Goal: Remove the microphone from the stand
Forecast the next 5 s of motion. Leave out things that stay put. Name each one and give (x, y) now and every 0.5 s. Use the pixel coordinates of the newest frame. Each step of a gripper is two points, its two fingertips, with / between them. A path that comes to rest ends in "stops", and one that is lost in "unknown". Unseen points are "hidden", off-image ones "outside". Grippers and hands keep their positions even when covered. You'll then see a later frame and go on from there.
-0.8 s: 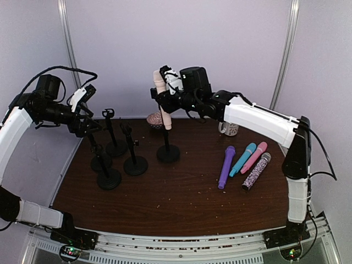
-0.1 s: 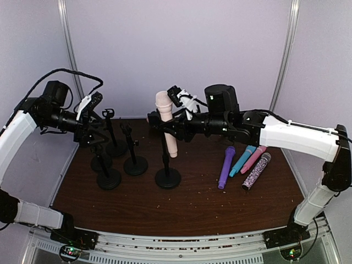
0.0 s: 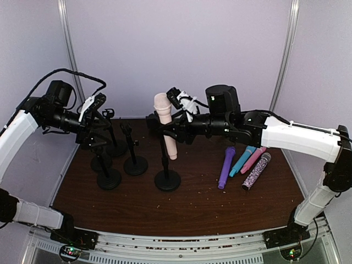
pale pink microphone: (166, 124) (173, 134) (173, 146) (172, 153) (172, 151) (175, 148) (178, 147) (178, 145) (178, 144) (183, 122) (212, 106)
black microphone stand with wide clip: (164, 157) (167, 163) (168, 168) (168, 170) (167, 169) (168, 170) (170, 170) (170, 170) (170, 170) (173, 167) (171, 158)
robot's left gripper: (110, 125)/(111, 142) (130, 117)/(125, 137) (150, 116)/(141, 137) (158, 128)/(148, 147) (168, 137)/(157, 155) (170, 135)/(161, 152) (168, 144)/(160, 157) (166, 145)/(161, 156) (166, 145)/(162, 155) (167, 143)/(163, 152) (166, 138)/(163, 148)
robot's right gripper: (161, 128)/(167, 120) (158, 133)/(166, 120) (161, 126)/(172, 112) (162, 145)/(174, 132) (166, 146)/(176, 137) (176, 142)/(184, 134) (172, 142)/(182, 131) (171, 142)/(179, 134) (172, 139)/(179, 131) (180, 116)/(188, 109) (235, 63)/(243, 62)

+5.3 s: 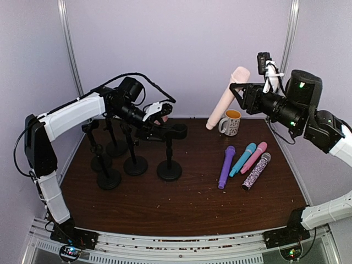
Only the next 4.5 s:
pale pink microphone: (228, 97) (217, 135) (213, 156) (213, 163) (200, 165) (185, 167) stops
black microphone stand with wide clip: (170, 152) (164, 142) (162, 138) stops
robot's left gripper: (167, 130)/(165, 140) (160, 110)/(161, 122) (150, 94)/(155, 110) (125, 101)/(132, 114) (87, 100)/(99, 108) (67, 142)/(84, 145) (75, 153)/(91, 155) (80, 137)/(95, 140) (76, 140)/(94, 142) (76, 139)/(93, 142)
robot's right gripper: (232, 86)/(241, 85) (218, 127)/(226, 128) (209, 141)/(217, 142) (211, 148)/(218, 149) (207, 140)/(225, 143) (249, 119)/(271, 123) (280, 135)/(301, 143) (282, 142)/(301, 150) (270, 140)/(289, 144) (269, 138)/(287, 141)

